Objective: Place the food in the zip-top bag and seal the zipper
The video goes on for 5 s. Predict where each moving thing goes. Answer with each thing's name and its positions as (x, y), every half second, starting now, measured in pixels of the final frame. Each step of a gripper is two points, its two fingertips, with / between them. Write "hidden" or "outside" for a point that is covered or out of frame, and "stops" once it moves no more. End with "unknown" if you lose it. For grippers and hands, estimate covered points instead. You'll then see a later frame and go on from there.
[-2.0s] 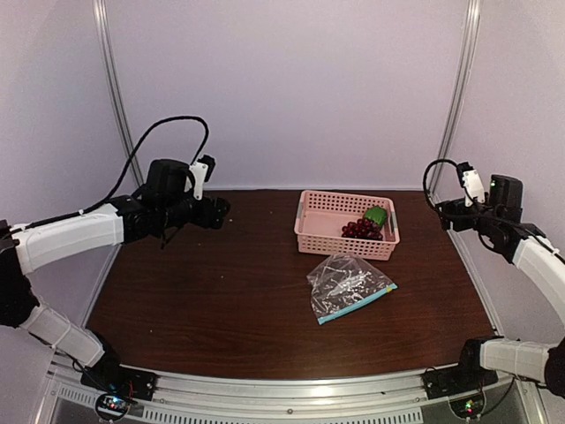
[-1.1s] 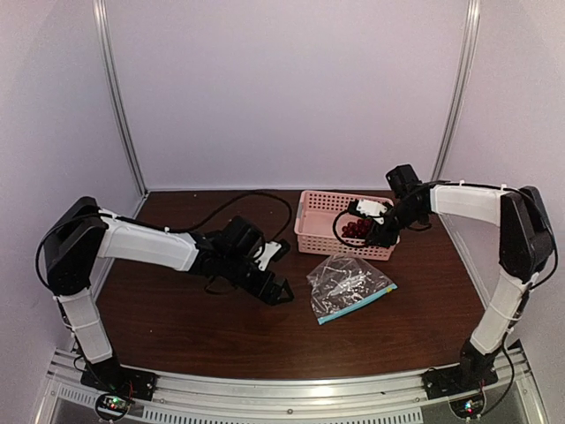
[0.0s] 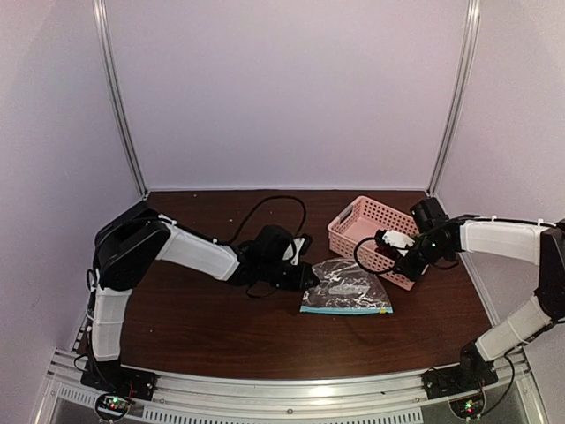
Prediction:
clear zip-top bag with blue zipper: (345, 289) (302, 265) (305, 195) (314, 169) (319, 166) (321, 169) (323, 171) (325, 172) (327, 173) (328, 175) (330, 176)
robot's left gripper: (318, 283)/(318, 283) (277, 265)/(277, 265) (275, 191)/(275, 191) (288, 178)/(288, 178) (294, 179)/(294, 179) (296, 179)/(296, 179) (298, 181)/(298, 181) (299, 183)/(299, 183) (302, 184)/(302, 184) stops
robot's right gripper: (394, 270)/(395, 269) (394, 230)/(406, 217) (371, 181)/(378, 181) (362, 168)/(364, 171) (357, 163)/(357, 166) (354, 167)/(354, 169) (355, 175)/(356, 178) (355, 185)/(356, 187) (353, 181)/(353, 184) (356, 179)/(355, 182) (365, 179)/(364, 182)

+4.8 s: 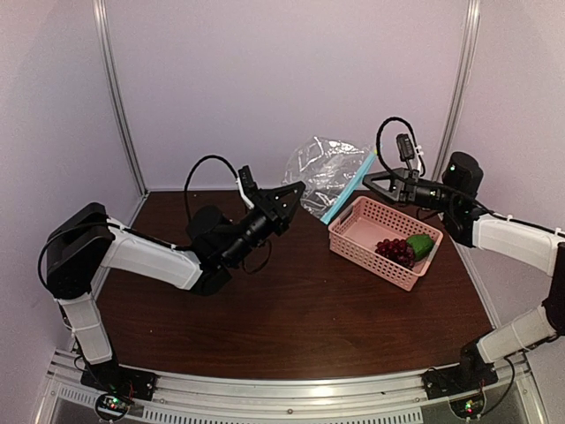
clear zip-top bag with blue zipper: (329, 176) (332, 180) (344, 196) (338, 221) (336, 226) (334, 228) (334, 230) (338, 233) (338, 232) (334, 233) (332, 232)
robot's left gripper: (303, 185)/(303, 185) (306, 187)/(306, 187) (294, 217)/(299, 204) (299, 210)/(319, 213) (326, 222)/(344, 231) (331, 226)/(342, 232) (325, 226)/(333, 229) (328, 230)/(328, 230) (324, 226)/(324, 226) (326, 226)/(338, 233) (327, 227)/(336, 231)
robot's right gripper: (365, 178)/(364, 181) (362, 182)/(361, 185) (361, 183)/(361, 183) (347, 212)/(347, 212) (344, 216)/(344, 216) (341, 218)/(341, 218) (340, 218)/(340, 218) (340, 220)/(340, 220) stops

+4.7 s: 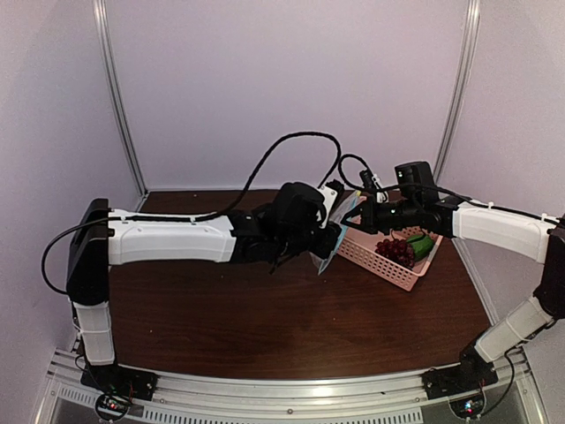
bunch of red grapes: (395, 253) (395, 253) (395, 253) (395, 253) (395, 252) (396, 249) (397, 247) (386, 230) (364, 201) (351, 195) (342, 215)
clear zip-top bag with blue zipper: (333, 233) (332, 232) (331, 230) (323, 226) (300, 224) (302, 237) (305, 251) (310, 255) (317, 250) (324, 241) (323, 235)
robot's left gripper: (329, 225)/(339, 231) (326, 232)/(330, 234) (317, 222)/(317, 222) (310, 223)/(310, 223) (283, 221)/(283, 221) (293, 254)/(293, 254) (297, 255)/(297, 255) (293, 241)/(293, 241) (321, 239)/(321, 239) (329, 231)/(329, 231) (328, 227)/(328, 227)
robot's right gripper: (341, 221)/(341, 221) (341, 225)/(341, 225) (343, 225)/(343, 225) (339, 223)/(343, 224) (384, 212)/(392, 209) (392, 248)/(403, 237) (397, 248)/(399, 246) (400, 204)/(402, 203) (376, 182)/(377, 181) (356, 179)/(357, 179) (350, 193)/(351, 192)

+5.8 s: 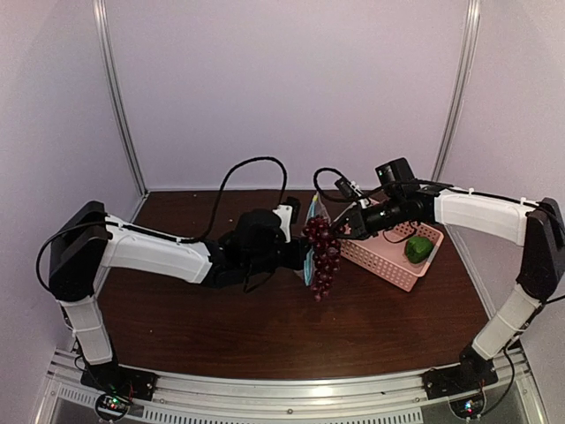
bunch of red grapes: (322, 254) (321, 246) (326, 232) (332, 221) (349, 220) (356, 213) (358, 204) (359, 195) (344, 189) (336, 215) (334, 227)
clear zip-top bag with blue zipper: (313, 239) (302, 238) (308, 246) (313, 250) (308, 237) (310, 238) (316, 244) (322, 250) (330, 256) (323, 265) (307, 262)
robot's left gripper: (312, 243)/(312, 243) (309, 238)/(309, 238) (308, 238)/(308, 238) (318, 246)/(318, 246) (312, 239)/(312, 239) (294, 240)/(294, 240) (301, 265)/(301, 265) (330, 245)/(330, 245) (339, 246)/(339, 246) (332, 250)/(332, 250) (321, 238)/(321, 238)
robot's right gripper: (328, 235)/(329, 235) (322, 242)/(323, 242) (322, 231)/(323, 232) (342, 210)/(344, 210) (351, 217)/(352, 217) (389, 188)/(390, 188) (380, 213)/(382, 212) (368, 174)/(368, 174) (354, 166)/(354, 166) (344, 198)/(344, 198) (343, 221)/(343, 220)

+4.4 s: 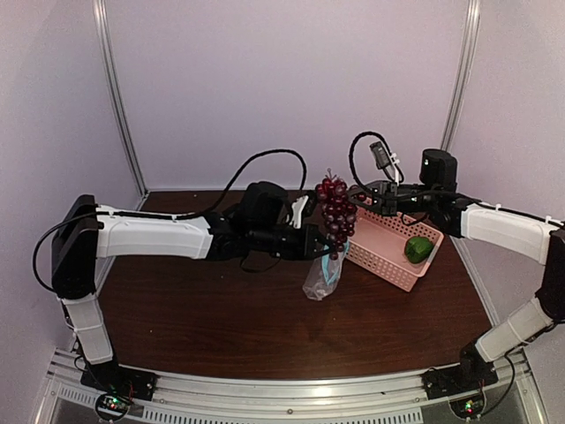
bunch of red grapes: (336, 214) (334, 226) (327, 236) (317, 246) (310, 257) (305, 266) (308, 271) (321, 266) (347, 247) (350, 239) (337, 284)
clear zip-top bag with blue zipper: (325, 266) (309, 262) (294, 258) (280, 254) (275, 252) (282, 247) (279, 256) (280, 261) (289, 259) (302, 248) (292, 234)
robot's left gripper: (333, 248)/(333, 248) (322, 240)/(322, 240) (316, 238)/(316, 238) (308, 236)/(308, 236) (308, 233)/(308, 233) (324, 243)/(324, 243) (321, 260)/(321, 260) (291, 255)/(291, 255) (295, 255)/(295, 255) (301, 245)/(301, 245) (293, 228)/(293, 228)
robot's right gripper: (344, 197)/(344, 197) (343, 219)/(344, 218) (333, 238)/(333, 237) (318, 246)/(319, 246) (313, 249)/(314, 249) (306, 248)/(306, 248) (309, 247)/(310, 248) (327, 252)/(328, 253) (350, 245)/(351, 245) (357, 228)/(358, 226) (326, 223)/(338, 217)

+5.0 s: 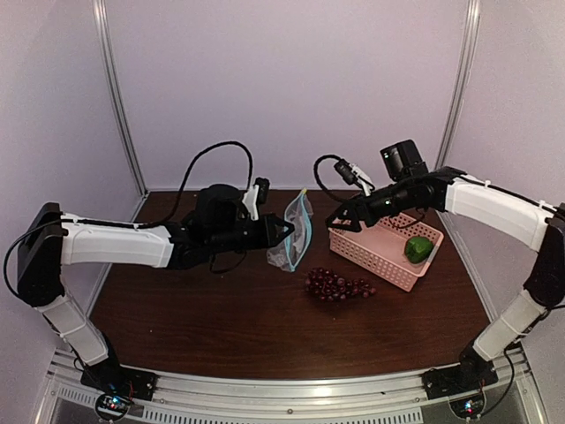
clear zip-top bag with blue zipper: (292, 234) (286, 224) (298, 241) (313, 245) (319, 245) (321, 246) (321, 246) (320, 250) (318, 242) (311, 227) (315, 219)
robot's left gripper: (293, 228)/(293, 228) (297, 217)/(297, 217) (294, 226)/(304, 224) (263, 261)/(280, 260) (289, 273)/(294, 272) (298, 271)/(301, 269) (296, 270)/(296, 270) (278, 268)/(279, 267) (285, 217)/(303, 216) (298, 225)/(319, 223) (300, 228)/(300, 228)
robot's right gripper: (326, 223)/(338, 217) (304, 239)/(315, 238) (302, 225)/(304, 225) (320, 221)/(320, 221) (321, 221)/(321, 221) (323, 222)/(323, 222) (327, 223)/(327, 223) (344, 229)/(344, 229) (330, 220)/(330, 220) (320, 207)/(320, 207) (326, 202)/(326, 202)

